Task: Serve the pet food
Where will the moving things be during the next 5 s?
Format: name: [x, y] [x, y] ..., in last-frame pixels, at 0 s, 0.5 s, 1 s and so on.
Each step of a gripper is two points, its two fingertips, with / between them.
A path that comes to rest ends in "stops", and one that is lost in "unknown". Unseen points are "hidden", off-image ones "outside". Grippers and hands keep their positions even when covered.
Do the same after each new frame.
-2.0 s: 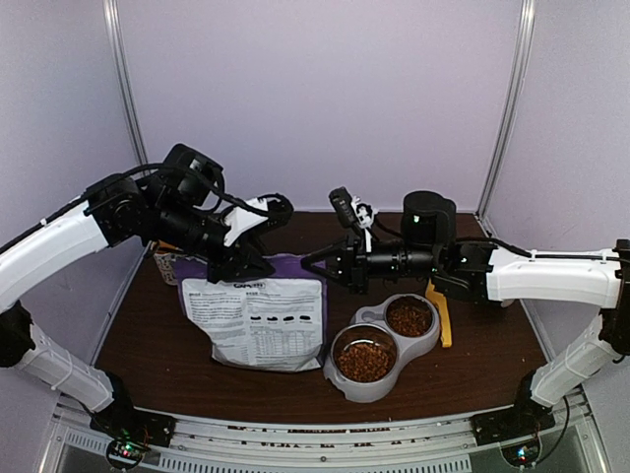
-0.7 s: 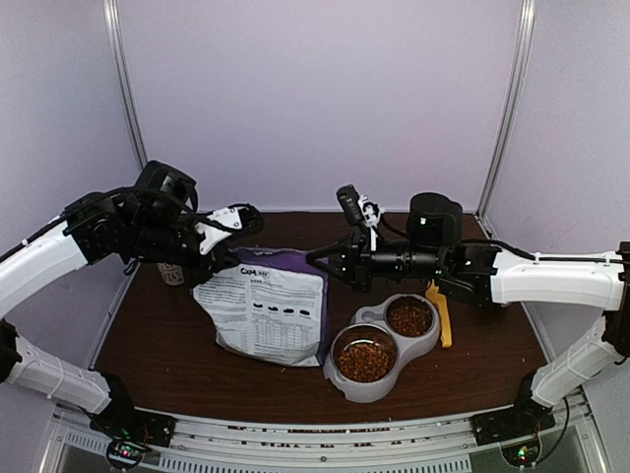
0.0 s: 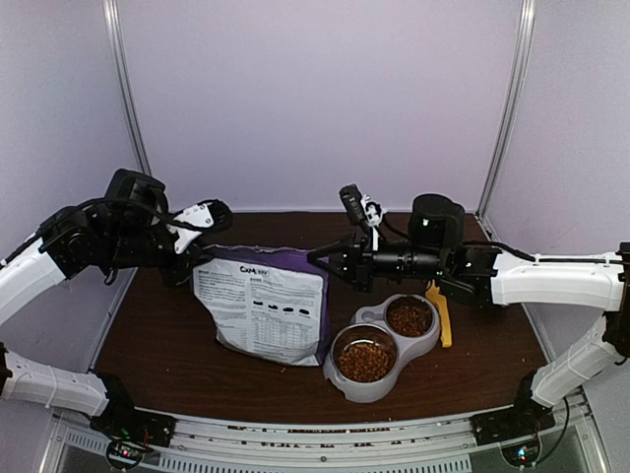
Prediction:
purple and white puppy food bag: [264, 304] [265, 302] [266, 298] [272, 287] [292, 279] [291, 284] [291, 284] [288, 285] [286, 286] [292, 283] [300, 287]
left gripper: [214, 257]/[213, 253] [202, 251]/[201, 247] [197, 250]/[196, 246] [199, 250]/[198, 246] [228, 260]/[226, 256] [240, 254]/[228, 223] [249, 250]/[243, 242] [250, 256]/[248, 252] [261, 266]/[260, 261] [277, 260]/[276, 256] [297, 263]/[295, 259]
right gripper: [307, 258]/[308, 255] [309, 258]/[310, 255] [311, 252]/[312, 248] [315, 231]/[316, 227] [332, 216]/[333, 213] [335, 225]/[336, 222] [334, 226]/[335, 223] [326, 214]/[327, 211] [331, 190]/[332, 187] [341, 195]/[343, 187] [321, 224]/[325, 212]

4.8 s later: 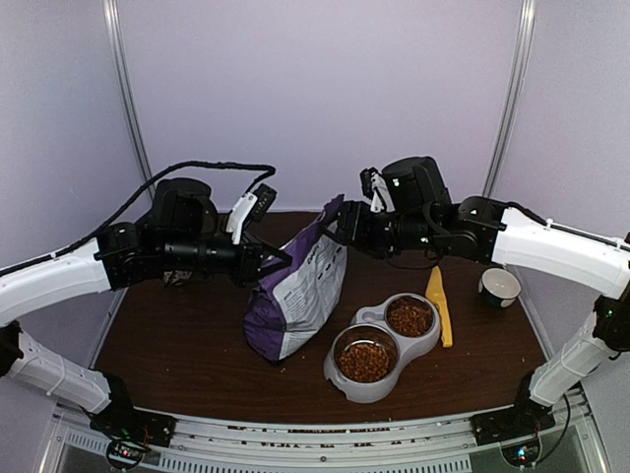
purple and white puppy food bag: [298, 285] [303, 291] [304, 297] [289, 297] [273, 297] [281, 341] [295, 363] [297, 365] stops
left gripper: [292, 262]/[291, 258] [305, 266]/[304, 262] [316, 270]/[315, 266] [282, 239]/[267, 227] [247, 208]/[219, 187] [235, 246]/[221, 215] [239, 284]/[243, 251] [236, 290]/[243, 263] [242, 288]/[243, 279] [241, 289]/[240, 285] [241, 288]/[240, 284]
right gripper: [320, 230]/[324, 214] [325, 212]/[326, 207] [326, 229]/[329, 224] [298, 232]/[301, 228] [271, 235]/[273, 230] [266, 280]/[268, 275] [268, 302]/[269, 297] [270, 300]/[271, 295] [275, 286]/[275, 279] [272, 270]/[272, 264] [258, 289]/[263, 281]

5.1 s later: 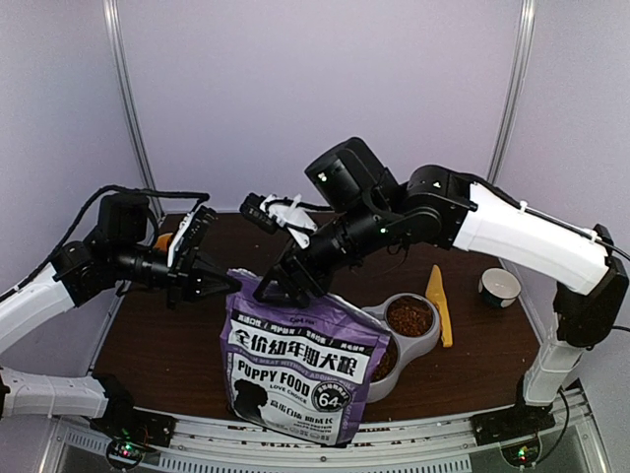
left gripper: [241, 288]/[240, 284] [243, 287]/[242, 283] [246, 289]/[245, 285] [249, 290]/[248, 286] [249, 290]/[248, 286] [247, 291]/[246, 287] [247, 291]/[245, 285] [250, 296]/[240, 273] [253, 295]/[246, 278] stops
right gripper: [254, 298]/[260, 289] [262, 295]/[265, 290] [263, 295]/[265, 290] [261, 293]/[264, 288] [248, 293]/[250, 288] [255, 291]/[257, 286] [271, 294]/[273, 289] stops

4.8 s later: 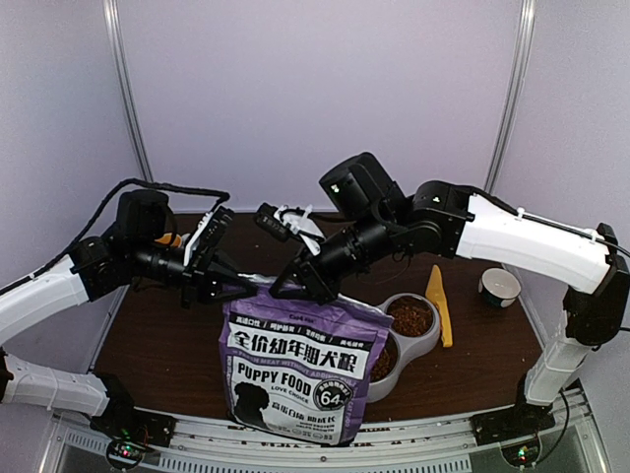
left gripper: [258, 292]/[256, 286] [248, 288]/[242, 277] [245, 286]/[244, 282] [245, 287]/[244, 283] [246, 287]/[245, 283] [247, 288]/[246, 284] [247, 288]/[246, 284] [245, 288]/[244, 284] [243, 288]/[242, 284] [240, 287]/[239, 283] [237, 286]/[236, 282]
right gripper: [270, 295]/[272, 290] [271, 294]/[273, 289] [267, 294]/[269, 289] [257, 293]/[259, 287] [250, 290]/[252, 285] [264, 293]/[266, 288] [283, 294]/[285, 289] [294, 297]/[296, 292] [305, 300]/[307, 295] [320, 302]/[322, 297] [334, 305]/[336, 300]

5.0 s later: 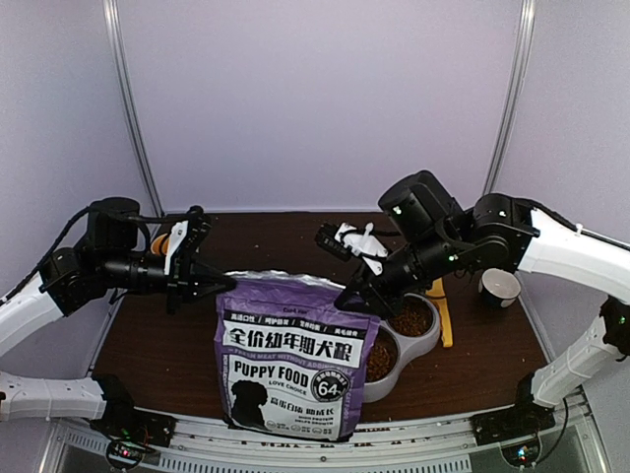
right gripper: [335, 305]/[337, 301] [341, 306]/[342, 302] [350, 305]/[352, 300] [357, 305]/[359, 300] [360, 305]/[362, 300] [353, 304]/[355, 299] [340, 304]/[342, 299] [325, 300]/[327, 295] [312, 296]/[314, 291] [301, 293]/[303, 289] [290, 291]/[292, 286]

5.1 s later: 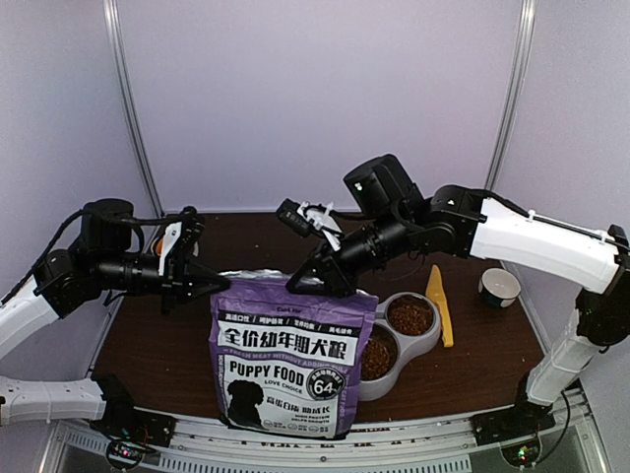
right gripper: [286, 290]/[288, 285] [279, 289]/[281, 284] [271, 288]/[273, 283] [263, 288]/[265, 283] [254, 288]/[256, 283] [244, 289]/[246, 284] [243, 289]/[245, 284] [266, 292]/[268, 287] [305, 295]/[307, 290] [345, 301]/[347, 296] [354, 304]/[356, 299]

